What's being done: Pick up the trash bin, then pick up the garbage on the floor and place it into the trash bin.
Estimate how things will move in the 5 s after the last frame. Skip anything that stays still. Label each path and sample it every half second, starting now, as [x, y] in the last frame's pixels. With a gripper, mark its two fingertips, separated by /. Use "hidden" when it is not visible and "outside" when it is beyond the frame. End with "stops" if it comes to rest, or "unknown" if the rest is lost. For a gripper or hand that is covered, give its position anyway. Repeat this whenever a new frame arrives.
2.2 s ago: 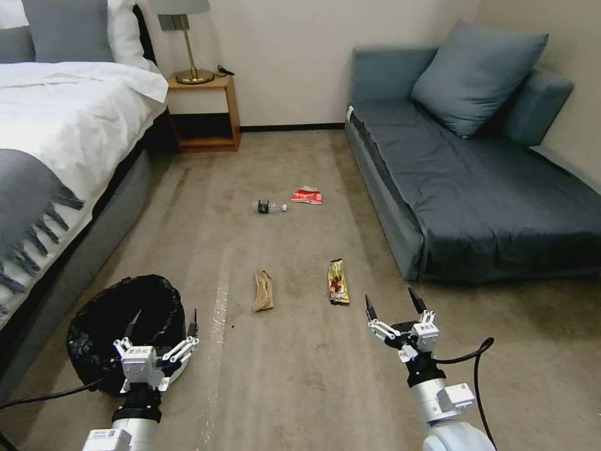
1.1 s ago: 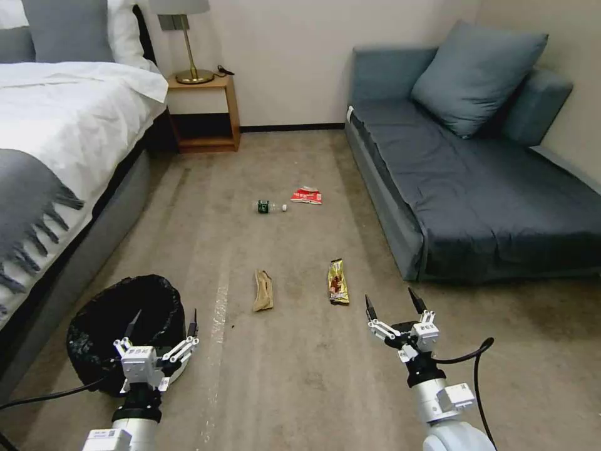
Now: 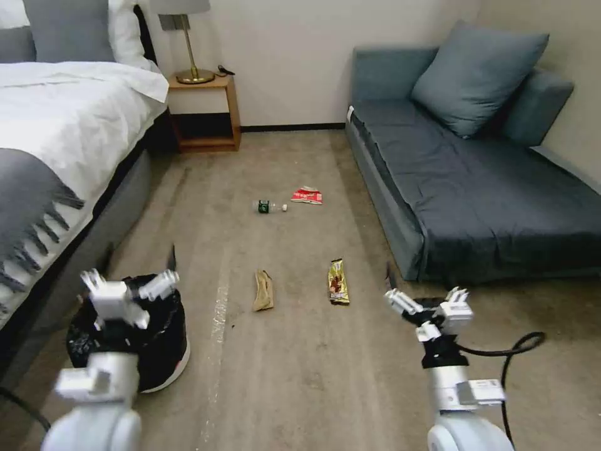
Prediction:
trash bin with black liner: [128, 335] [128, 335] [128, 335] [128, 335] [128, 335] [128, 335] [128, 335] [125, 332] [122, 328] [109, 335] [102, 345]
robot's left gripper: [113, 246]/[173, 246] [130, 255]/[186, 259] [109, 284]/[159, 283] [53, 289]/[103, 286] [53, 314]/[98, 314] [60, 321]/[102, 319] [69, 324]/[92, 322] [85, 326]/[88, 325] [95, 295]/[98, 294] [59, 304]/[63, 304] [61, 308]/[65, 308]
robot's right gripper: [442, 263]/[390, 264] [466, 256]/[408, 254] [441, 282]/[392, 281] [438, 290]/[391, 288] [438, 295]/[392, 292] [441, 298]/[394, 295] [444, 300]/[397, 296] [443, 296]/[396, 292] [438, 293]/[392, 290] [436, 294]/[388, 294] [416, 303]/[371, 310]

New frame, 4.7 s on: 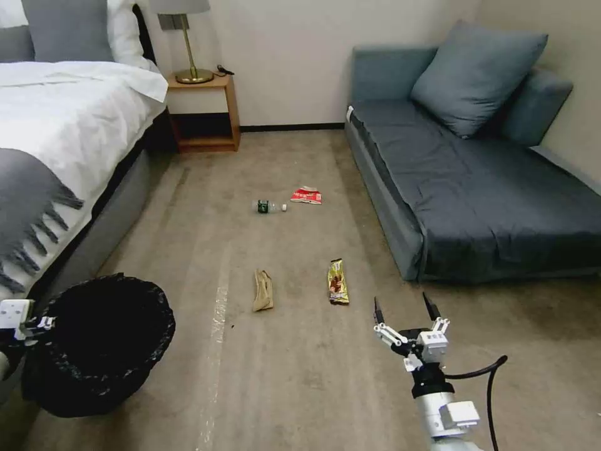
trash bin with black liner: [99, 345] [104, 345] [111, 365] [114, 365] [116, 366] [117, 366] [118, 366] [119, 366] [124, 369] [129, 371] [131, 371]
yellow snack wrapper: [338, 282] [339, 286] [342, 324] [345, 354] [349, 383] [350, 395] [347, 395] [332, 363] [267, 313] [187, 300] [153, 308]
brown paper bag: [263, 291] [263, 295] [256, 336] [252, 368] [249, 399] [247, 412] stops
red and white wrapper: [306, 195] [307, 197] [305, 217] [305, 230] [305, 244] [305, 249] stops
clear plastic bottle with green label: [269, 207] [269, 209] [264, 230] [261, 245] [258, 261] [257, 267] stops
robot's left gripper: [56, 308]/[59, 308] [63, 307]/[66, 307] [71, 326]/[74, 326] [77, 325]/[81, 325] [79, 329]/[82, 329] [79, 328]/[82, 328] [80, 328]/[84, 328] [81, 327]/[84, 328] [86, 330]/[89, 330] [92, 330]/[95, 331] [95, 330]/[98, 330]
robot's right gripper: [425, 295]/[377, 300] [417, 305]/[371, 312] [410, 305]/[366, 311] [398, 311]/[355, 317] [367, 357]/[333, 364] [362, 375]/[331, 382] [356, 384]/[343, 387] [346, 364]/[346, 364] [284, 288]/[284, 288] [189, 281]/[189, 281] [158, 301]/[149, 308]

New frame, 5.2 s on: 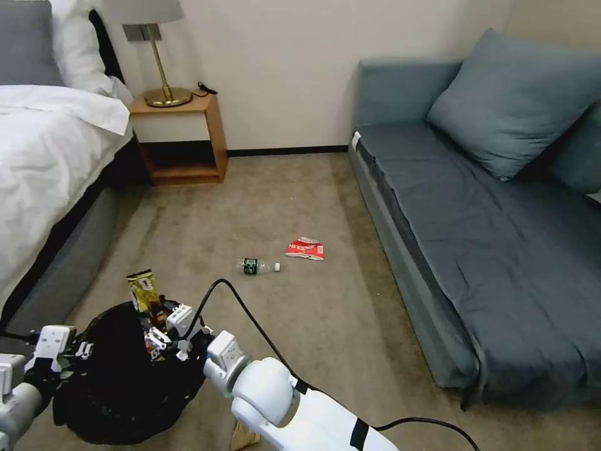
trash bin with black liner: [131, 371] [128, 368] [115, 365] [107, 360] [105, 361] [96, 359] [99, 359] [100, 360] [107, 362] [116, 364] [118, 363]
yellow snack wrapper: [149, 310] [148, 350] [126, 346] [120, 341] [117, 340] [105, 339] [110, 339] [112, 340] [118, 346] [126, 347] [130, 345]
brown paper bag: [247, 412] [247, 412] [247, 412] [247, 412] [247, 412] [247, 412] [246, 414] [244, 410] [258, 320] [171, 268] [118, 296]
robot's left gripper: [96, 330]/[99, 330] [94, 329]/[97, 329] [73, 329]/[76, 329] [66, 320]/[69, 320] [58, 319]/[61, 319] [50, 319]/[54, 319] [53, 318]/[57, 318] [54, 321]/[58, 321] [61, 324]/[64, 324] [69, 326]/[72, 326] [73, 324]/[76, 323]
robot's right gripper: [157, 302]/[140, 317] [171, 301]/[130, 338] [299, 305]/[267, 326] [300, 341]/[271, 363] [277, 379]/[248, 405] [253, 393]/[226, 415] [244, 406]/[234, 415] [245, 402]/[245, 402] [263, 320]/[263, 320] [183, 272]/[183, 272] [129, 299]/[126, 301]

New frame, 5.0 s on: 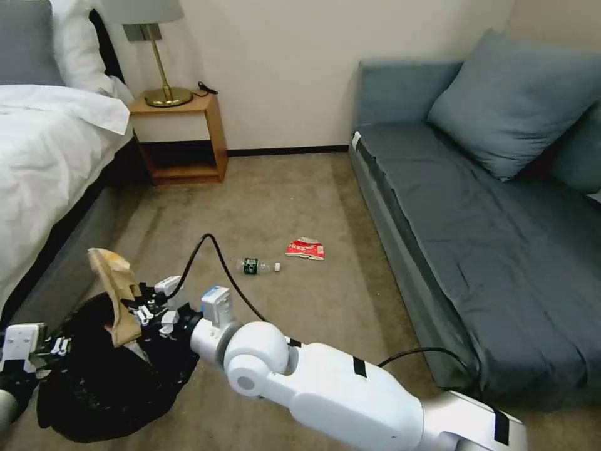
yellow snack wrapper: [130, 345] [131, 359] [139, 369] [142, 373] [142, 374] [141, 374] [139, 375] stops
brown paper bag: [118, 296] [128, 362] [119, 364] [122, 366] [122, 368] [120, 368] [119, 368] stops
red and white wrapper: [305, 249] [305, 249] [305, 249] [305, 249] [305, 250] [306, 256] [307, 266] [308, 277] [309, 295] [311, 315] [311, 335]
clear plastic bottle with green label: [257, 267] [257, 267] [257, 267] [257, 267] [257, 268] [256, 274] [255, 286] [255, 298] [253, 319] [249, 342] [246, 365]
robot's right gripper: [129, 299]/[126, 301] [151, 304]/[121, 323] [277, 254]/[240, 279] [371, 293]/[333, 311] [376, 298]/[338, 316] [364, 299]/[328, 319] [361, 299]/[324, 320] [356, 298]/[320, 320] [354, 299]/[319, 322] [350, 301]/[315, 324] [344, 303]/[310, 327]

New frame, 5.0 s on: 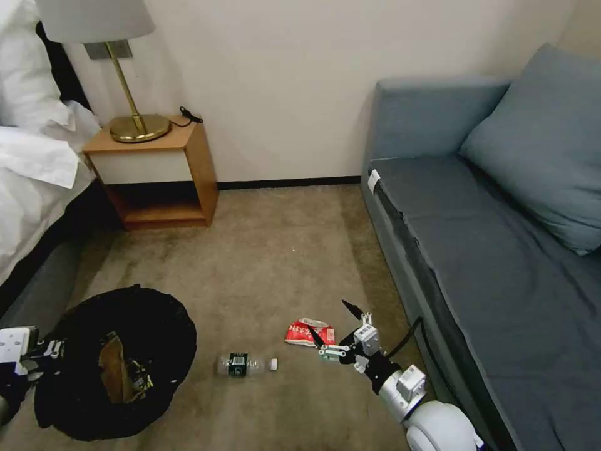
trash bin with black liner: [116, 363] [110, 371] [112, 374] [111, 375] [111, 375] [112, 375] [113, 375] [114, 375] [117, 374] [115, 372] [104, 371]
yellow snack wrapper: [135, 377] [130, 383] [131, 388] [130, 390] [131, 390] [132, 390] [132, 390] [134, 390] [134, 390] hidden hidden
brown paper bag: [115, 368] [108, 378] [110, 382] [109, 384] [109, 383] [111, 383] [112, 383] [113, 383] [115, 383] [113, 382] [101, 381]
red and white wrapper: [311, 335] [312, 336] [312, 336] [312, 336] [312, 336] [307, 320] [251, 313] [163, 319] [121, 343] [134, 374] [123, 373]
robot's left gripper: [67, 327]/[70, 327] [61, 335]/[64, 335] [63, 339]/[66, 339] [63, 339]/[67, 339] [63, 339]/[66, 339] [64, 339]/[68, 339] [65, 340]/[69, 339] [69, 339]/[73, 339] [67, 335]/[71, 335] [67, 335]/[70, 335] [50, 335]/[54, 334]
robot's right gripper: [344, 303]/[310, 327] [328, 302]/[307, 329] [321, 298]/[307, 324] [323, 313]/[313, 336] [319, 323]/[316, 330] [318, 326]/[318, 326] [280, 272]/[280, 272] [174, 289]/[174, 289] [137, 318]/[131, 325] [182, 287]/[159, 318] [303, 287]/[286, 316]

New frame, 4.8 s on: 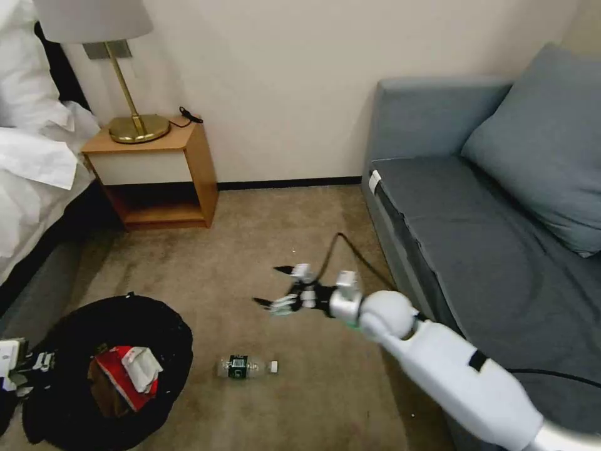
trash bin with black liner: [109, 373] [96, 368] [92, 366] [94, 366] [98, 366] [108, 369] [119, 371] [124, 370] [125, 368] [127, 366] [137, 361]
brown paper bag: [106, 382] [94, 380] [91, 375] [93, 374] [97, 374] [107, 377] [118, 379] [123, 377] [124, 375] [125, 374] [136, 372]
red and white wrapper: [129, 375] [116, 371] [115, 365] [117, 365] [120, 365] [130, 367] [140, 369] [145, 368] [143, 367] [142, 366] [152, 362]
clear plastic bottle with green label: [246, 366] [246, 366] [246, 366] [246, 366] [237, 359] [196, 327] [155, 296] [116, 302] [130, 354] [160, 371] [181, 353]
robot's left gripper: [57, 337]/[61, 337] [41, 334]/[45, 334] [34, 330]/[38, 329] [37, 328]/[41, 327] [40, 329]/[44, 329] [49, 331]/[53, 330] [65, 332]/[69, 331] [73, 332]/[77, 331] [74, 330]/[78, 330] [73, 329]/[77, 329] [87, 325]/[90, 325]
robot's right gripper: [275, 268]/[254, 298] [281, 327]/[270, 361] [263, 344]/[252, 378] [257, 351]/[248, 376] [253, 359]/[249, 370] [271, 312]/[266, 319] [221, 271]/[212, 279] [117, 314]/[103, 327] [145, 308]/[112, 341] [214, 262]/[179, 294] [365, 241]/[327, 259]

